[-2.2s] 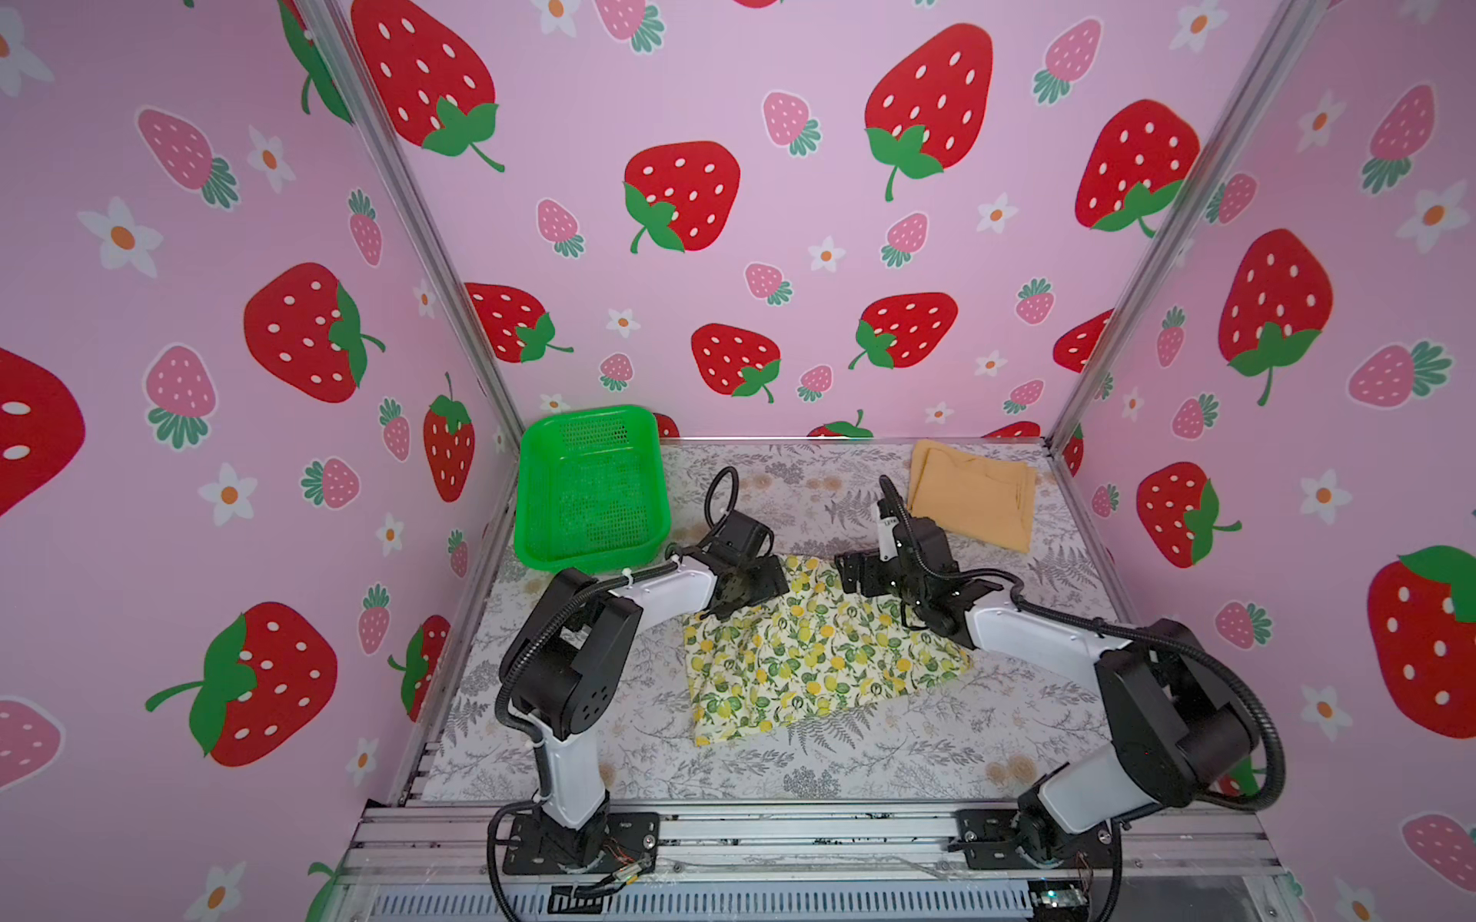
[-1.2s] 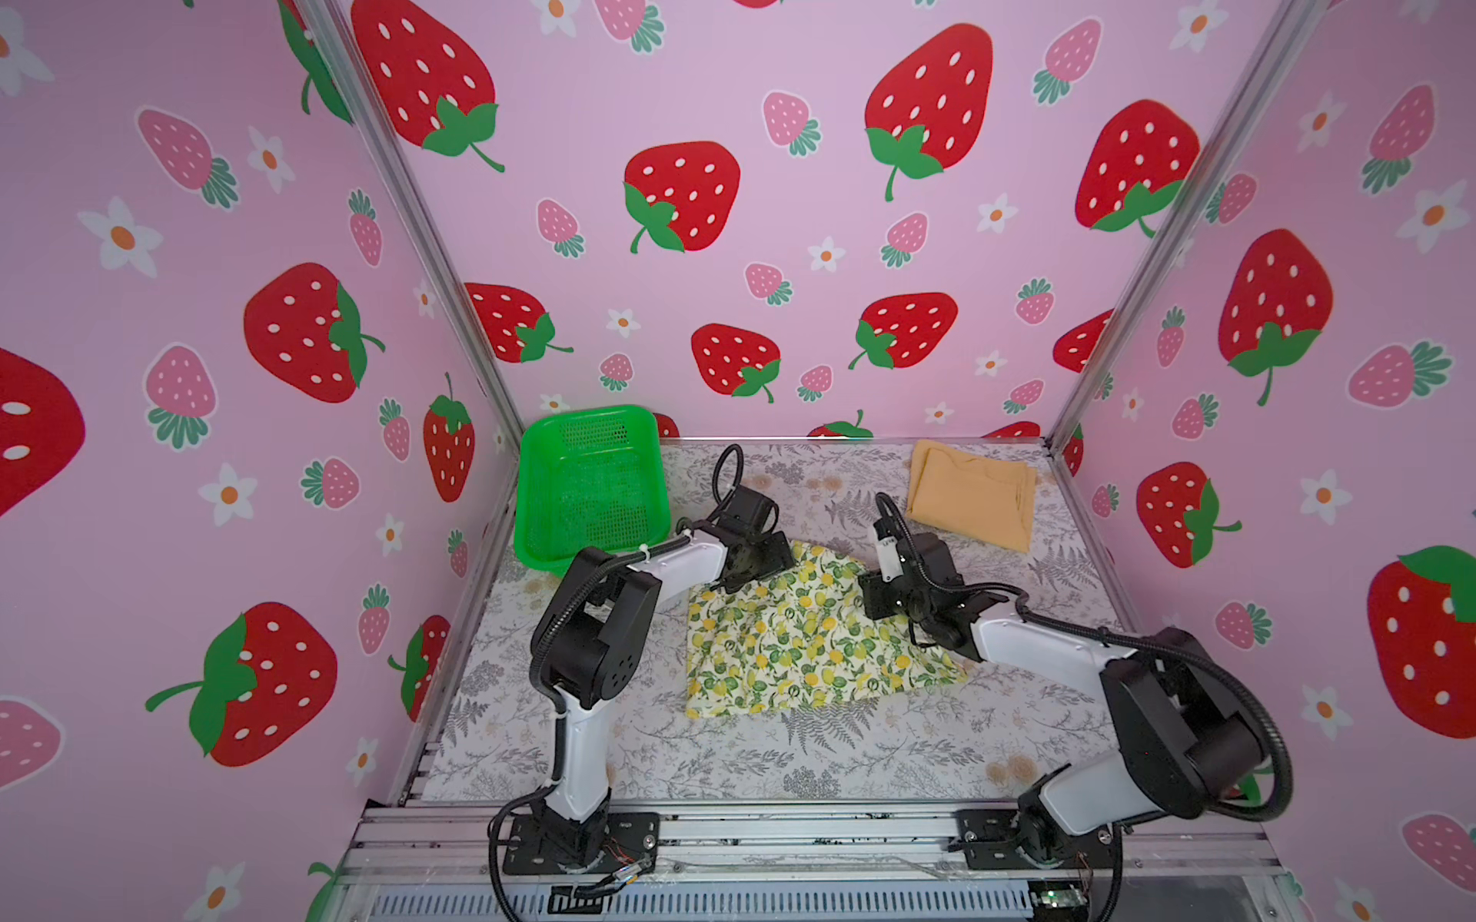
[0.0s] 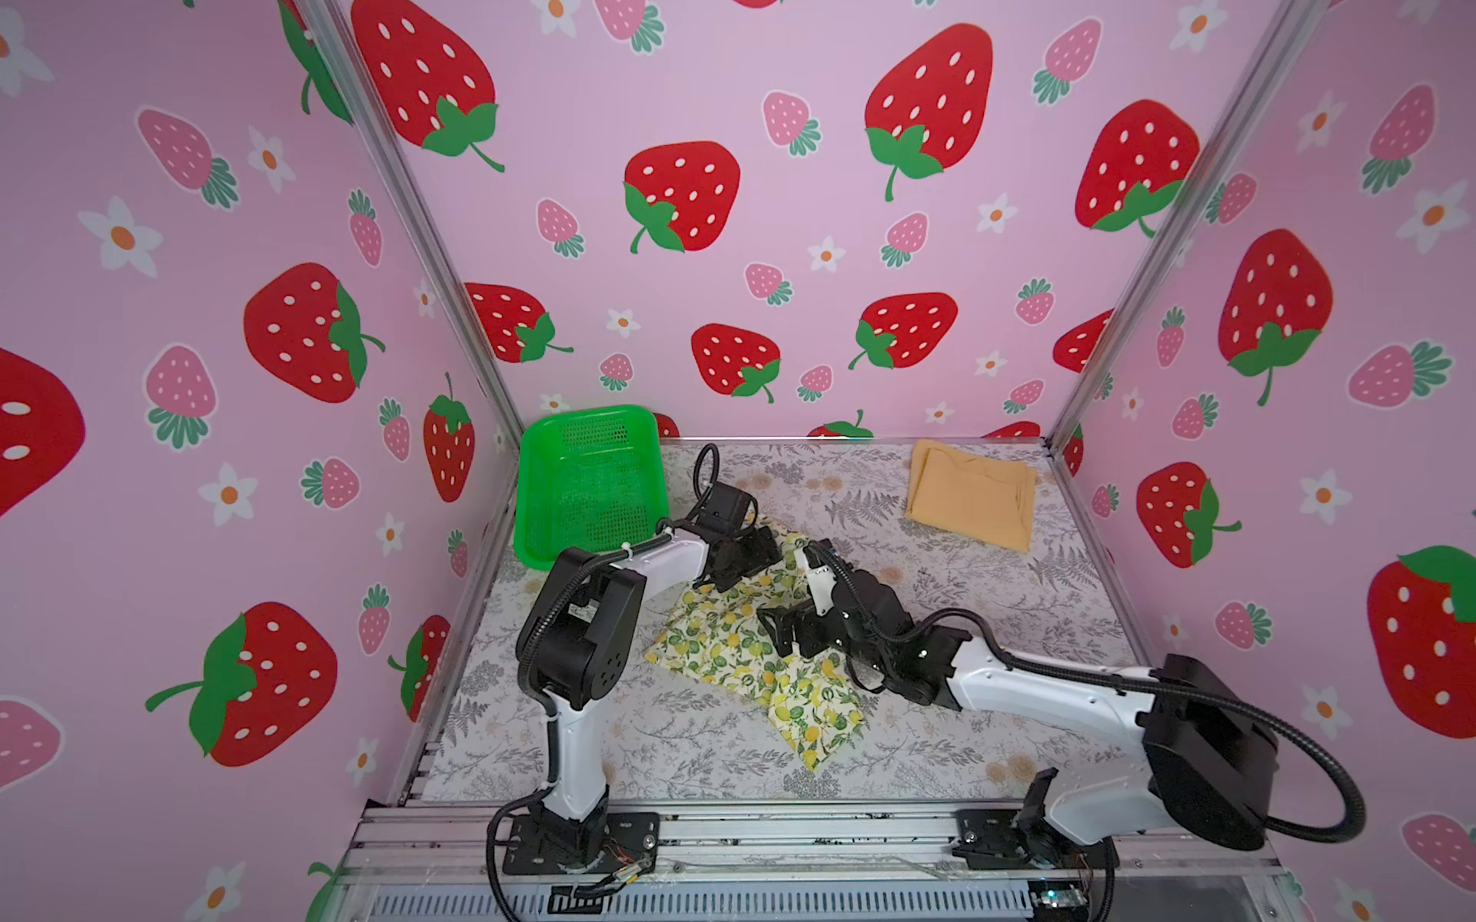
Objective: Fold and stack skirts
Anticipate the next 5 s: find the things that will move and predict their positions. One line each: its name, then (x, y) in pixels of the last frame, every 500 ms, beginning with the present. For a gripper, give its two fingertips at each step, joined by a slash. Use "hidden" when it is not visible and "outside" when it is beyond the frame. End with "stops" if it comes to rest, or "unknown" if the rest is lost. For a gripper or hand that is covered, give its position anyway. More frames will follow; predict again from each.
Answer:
lemon-print skirt: (768, 638) (768, 636) (768, 636) (778, 632) (802, 622) (812, 627) (782, 643) (763, 650) (769, 650) (774, 639) (775, 610)
robot's left gripper: (743, 575)/(781, 554) (735, 587)/(774, 565) (734, 597)/(773, 575) (734, 602)/(772, 581) (735, 597)/(774, 577) (735, 598)/(775, 579) (716, 594)/(756, 575) (722, 558)/(762, 537) (711, 617)/(755, 594) (733, 593)/(777, 570) (784, 549)/(828, 532)
robot's right gripper: (760, 612)/(808, 590) (830, 624)/(879, 617) (825, 630)/(843, 629) (831, 582)/(836, 581) (876, 544)/(879, 543) (914, 566)/(917, 566) (860, 653)/(863, 653) (827, 561)/(882, 556) (821, 609)/(872, 601) (818, 637)/(867, 629) (801, 670)/(851, 656)

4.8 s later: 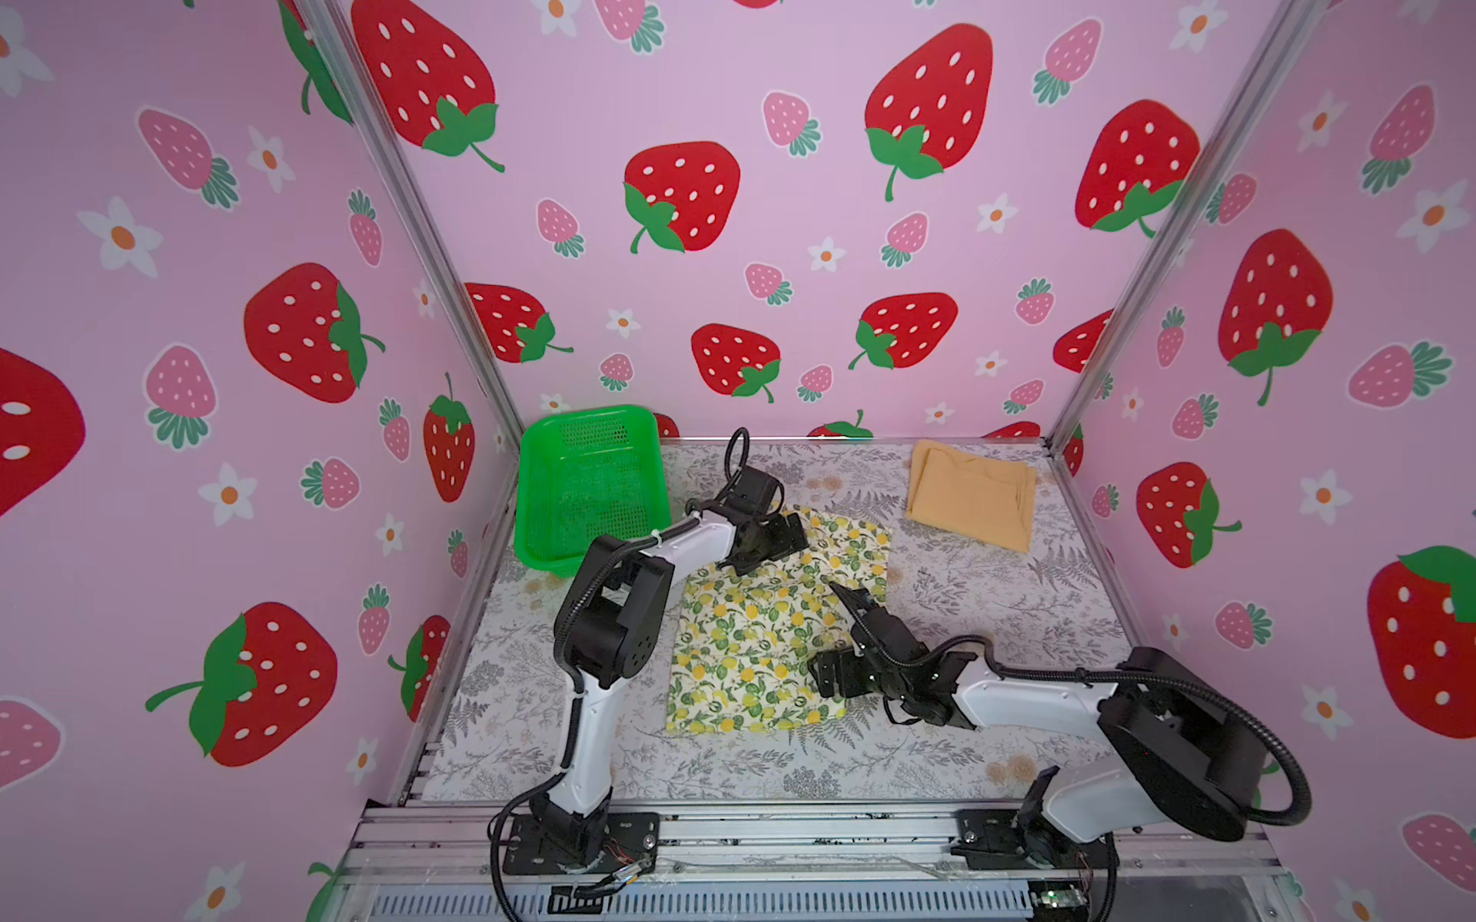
lemon-print skirt: (773, 620) (779, 594) (779, 592) (779, 592) (779, 592) (781, 592) (790, 592) (794, 590) (797, 587) (791, 584) (785, 580)
robot's left gripper: (763, 563)/(807, 543) (781, 546)/(828, 531) (735, 599)/(785, 581) (688, 655)/(737, 628) (640, 671)/(679, 632) (656, 659)/(674, 641) (670, 630)/(671, 628) (678, 608)/(680, 607) (679, 603)/(681, 602) (679, 591)/(680, 590) (671, 538)/(672, 537)
robot's right gripper: (809, 665)/(858, 655) (794, 608)/(847, 591) (828, 617)/(882, 596) (808, 658)/(855, 621) (787, 690)/(827, 644) (780, 694)/(820, 646) (765, 729)/(798, 673) (772, 712)/(806, 665) (777, 692)/(806, 660) (789, 677)/(794, 672) (749, 658)/(751, 655)

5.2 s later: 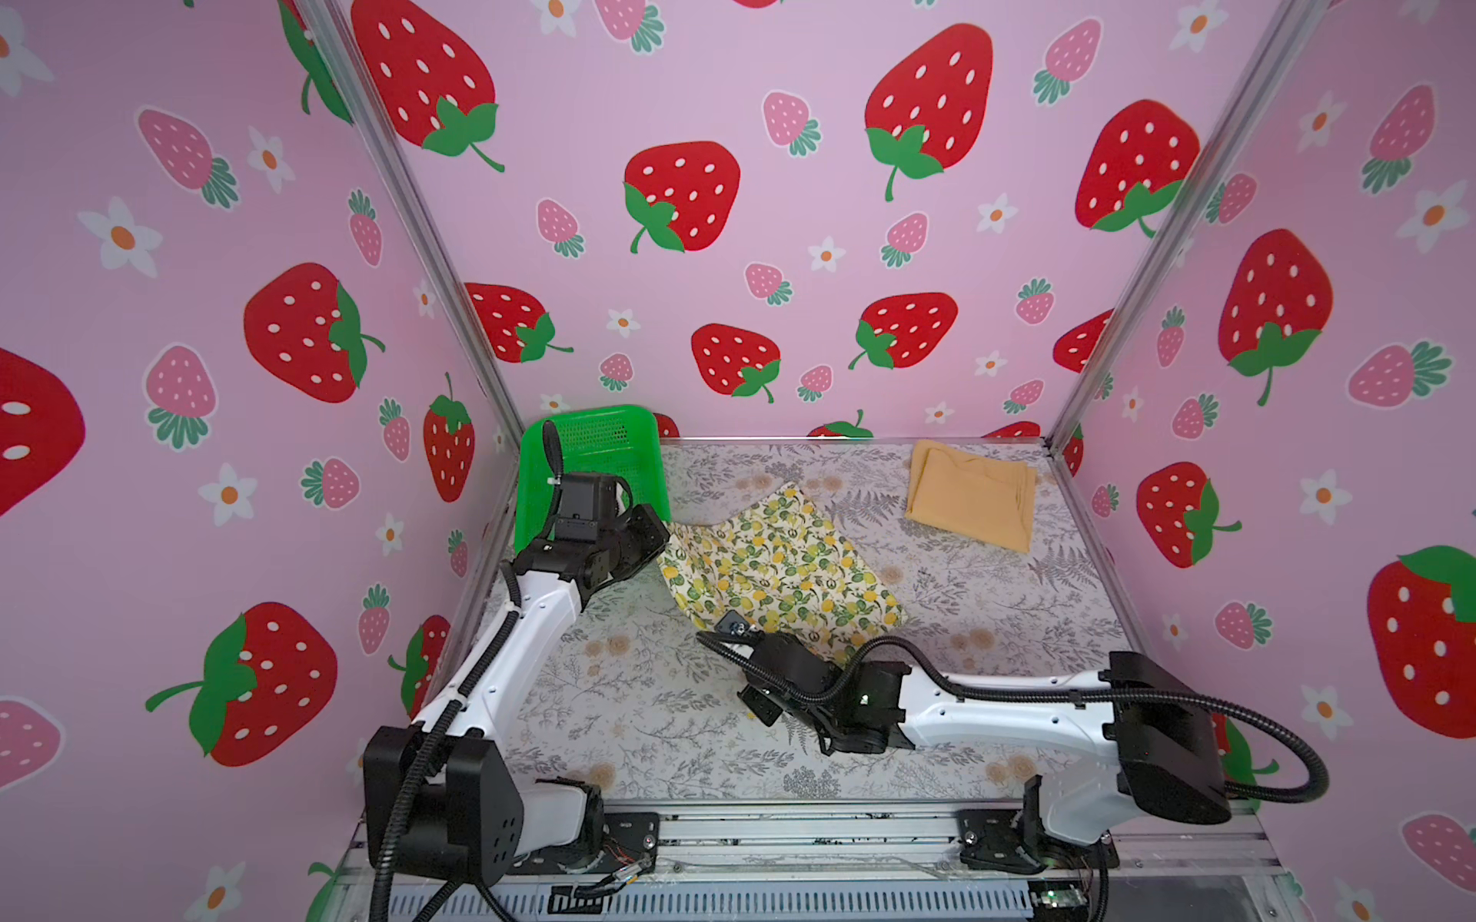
lemon-print skirt: (782, 579) (725, 578) (643, 576) (693, 599) (777, 610) (822, 605) (842, 606) stops
robot's left gripper: (666, 535)/(667, 534) (645, 518)/(647, 517) (593, 432)/(594, 431) (738, 431)/(739, 431) (834, 477)/(836, 476) (855, 484)/(872, 470) (760, 483)/(798, 454) (699, 577)/(739, 546) (684, 587)/(722, 553) stops
robot's right gripper: (741, 659)/(742, 657) (706, 658)/(708, 656) (627, 624)/(629, 621) (778, 579)/(780, 578) (884, 604)/(886, 604) (945, 604)/(946, 605) (951, 555)/(1002, 572) (823, 603)/(874, 590) (741, 684)/(781, 649) (751, 701)/(775, 681) (772, 700)/(780, 694)

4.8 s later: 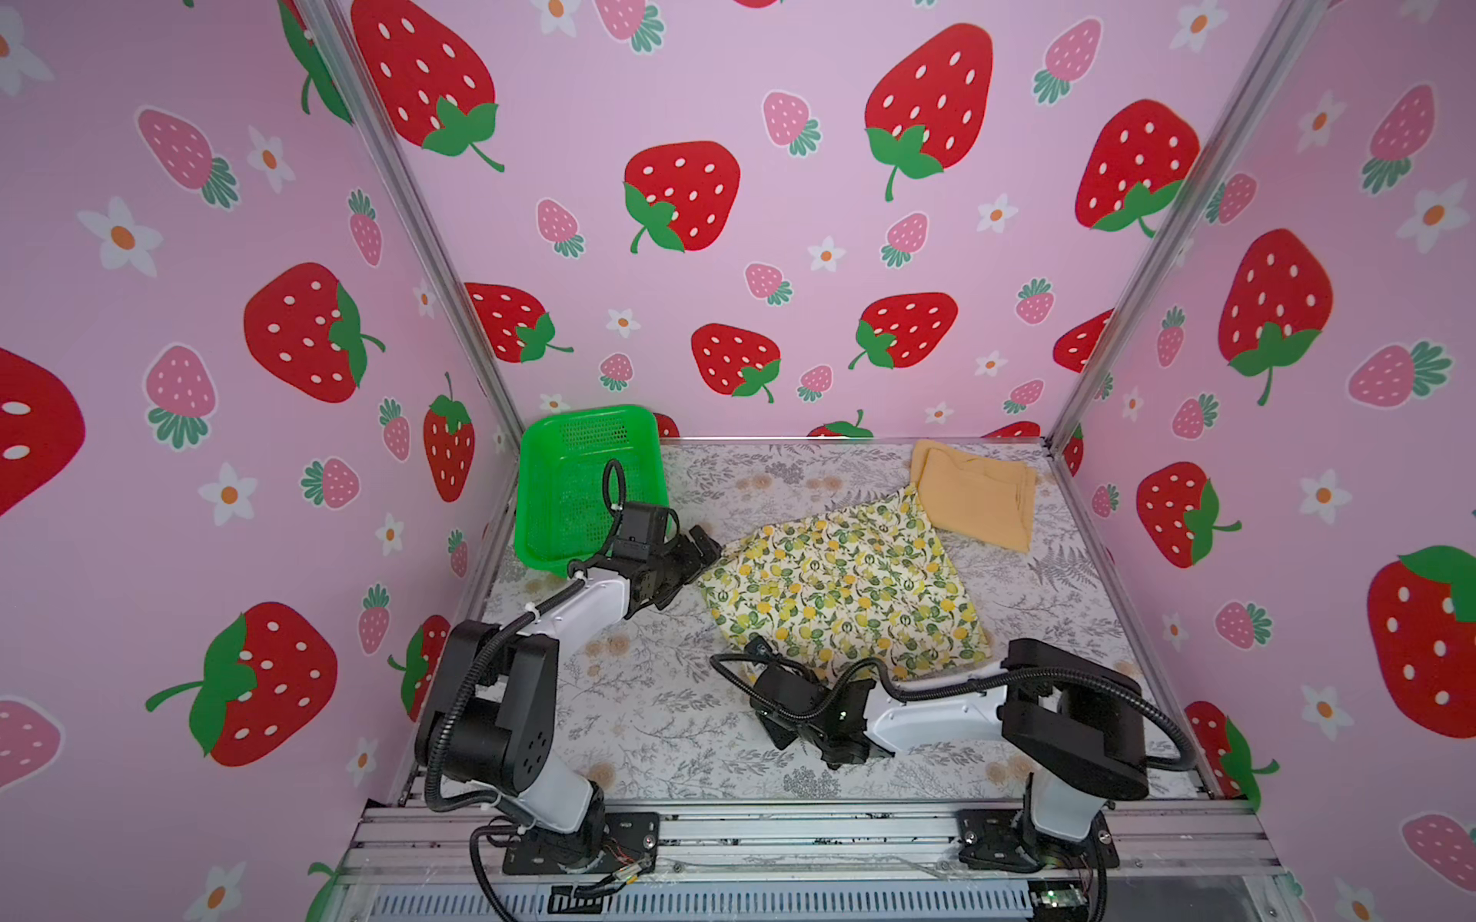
lemon-print skirt: (844, 599) (853, 599) (859, 598) (865, 595) (864, 596) (858, 598) (855, 599) (853, 597) (833, 601) (774, 614) (761, 615)
robot's left gripper: (681, 582)/(719, 548) (682, 584)/(718, 551) (684, 614)/(716, 588) (702, 612)/(718, 600) (711, 610)/(712, 609) (708, 578)/(709, 577) (707, 577)/(708, 576) (704, 571)/(706, 571) (689, 561)/(691, 560) (660, 537)/(661, 536) (703, 508)/(704, 507)
robot's right gripper: (762, 703)/(779, 689) (788, 704)/(793, 701) (821, 712)/(826, 709) (834, 712)/(839, 709) (834, 712)/(841, 708) (807, 726)/(846, 700) (802, 745)/(829, 723) (813, 733)/(825, 724) (795, 731)/(797, 729) (748, 722)/(750, 720) (811, 678)/(813, 677)

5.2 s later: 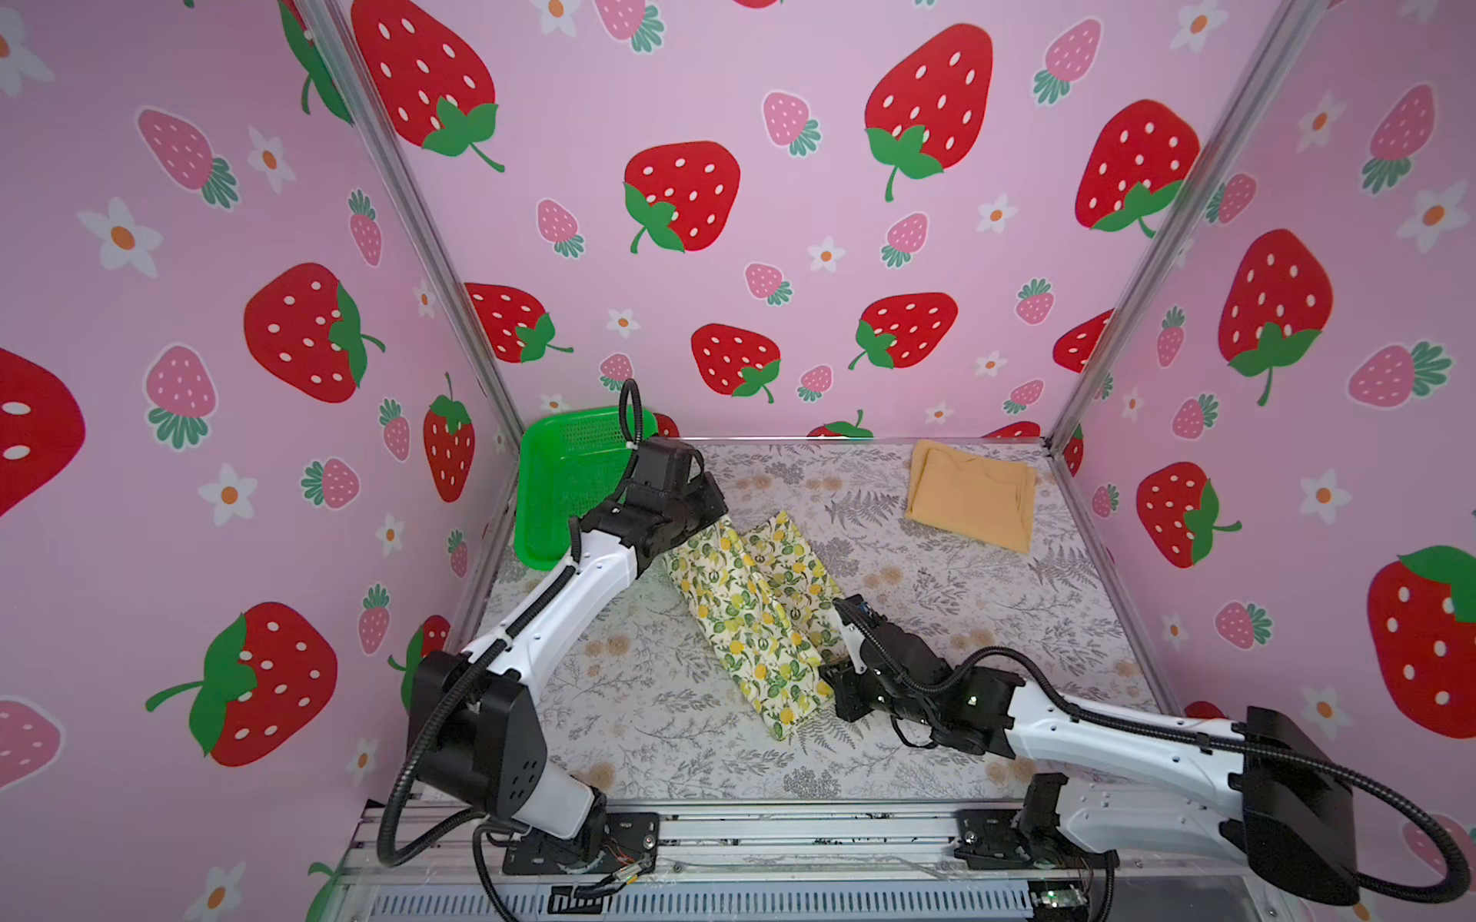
lemon-print skirt: (759, 615) (773, 609) (782, 613) (777, 609) (780, 610) (782, 608) (784, 606) (786, 606) (798, 615) (810, 624) (814, 627)
robot's left gripper: (716, 500)/(718, 500) (752, 487)/(753, 486) (761, 502)/(762, 501) (755, 498)/(756, 498) (761, 490)/(775, 481) (752, 500)/(773, 486) (739, 540)/(767, 522) (718, 574)/(747, 556) (709, 604)/(739, 584) (737, 652)/(767, 630) (743, 603)/(788, 576)
robot's right gripper: (822, 670)/(824, 669) (850, 648)/(852, 648) (867, 645)/(869, 645) (863, 642)/(865, 641) (865, 652)/(867, 652) (868, 649)/(873, 649) (844, 629)/(892, 628) (852, 644)/(903, 644) (861, 641)/(914, 640) (873, 589)/(925, 590) (845, 575)/(897, 571)

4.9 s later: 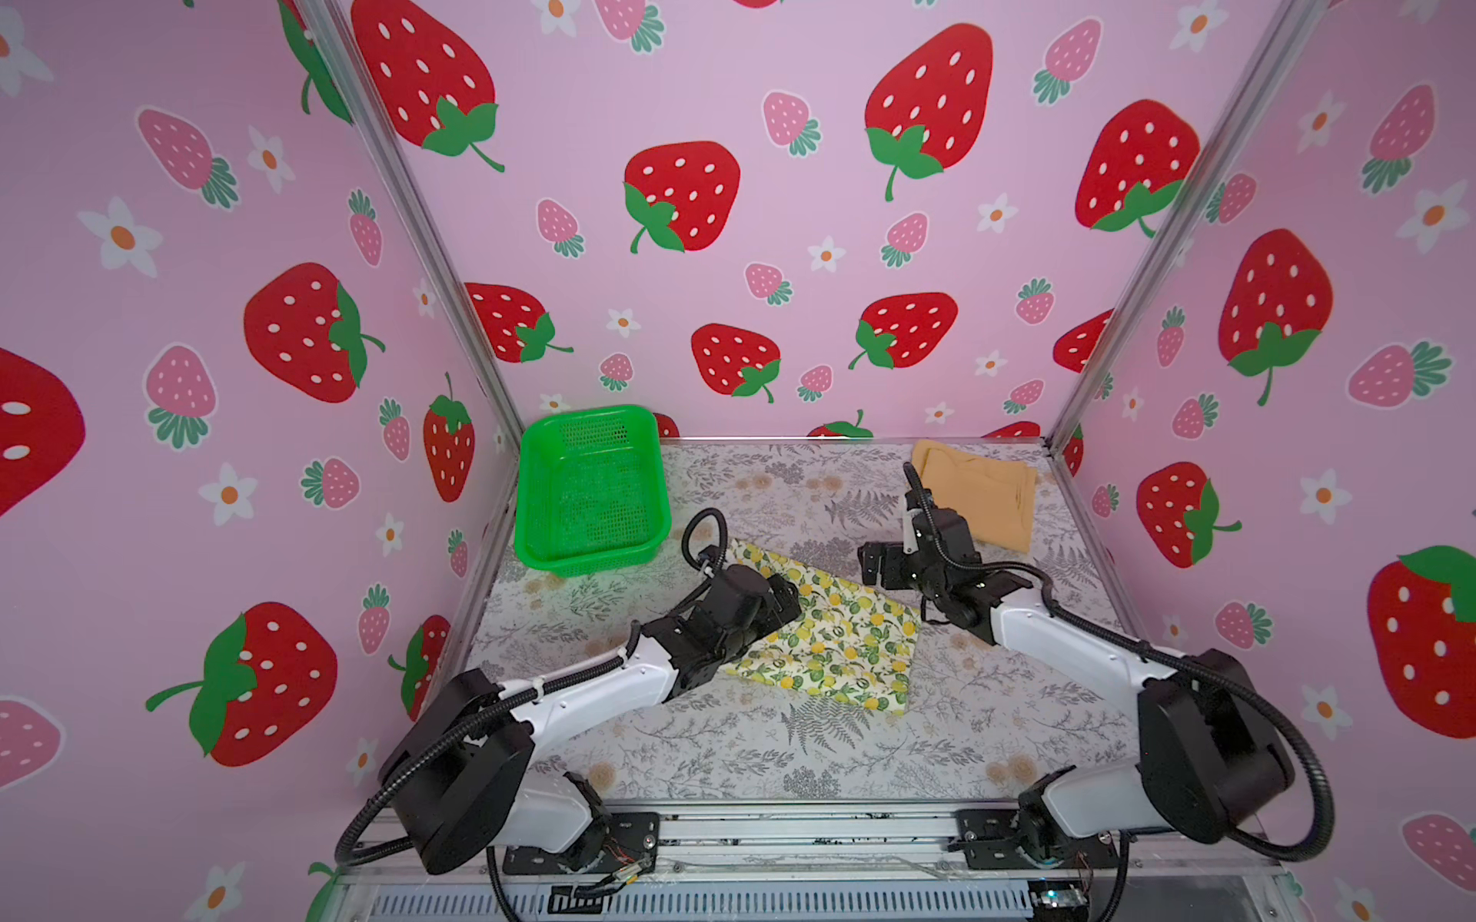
robot's left gripper: (748, 614)/(793, 588) (718, 621)/(764, 596) (710, 646)/(755, 620) (721, 661)/(765, 634) (717, 672)/(762, 643) (733, 602)/(780, 578) (739, 614)/(786, 593) (741, 609)/(787, 587) (742, 610)/(788, 588) (775, 605)/(822, 586) (845, 632)/(886, 611)
robot's right gripper: (857, 554)/(909, 553) (825, 668)/(875, 658) (830, 700)/(880, 693) (857, 673)/(909, 676) (857, 616)/(909, 618) (880, 619)/(933, 623) (884, 634)/(930, 637) (873, 626)/(909, 630) (894, 635)/(902, 637) (900, 600)/(905, 600) (901, 583)/(907, 583)

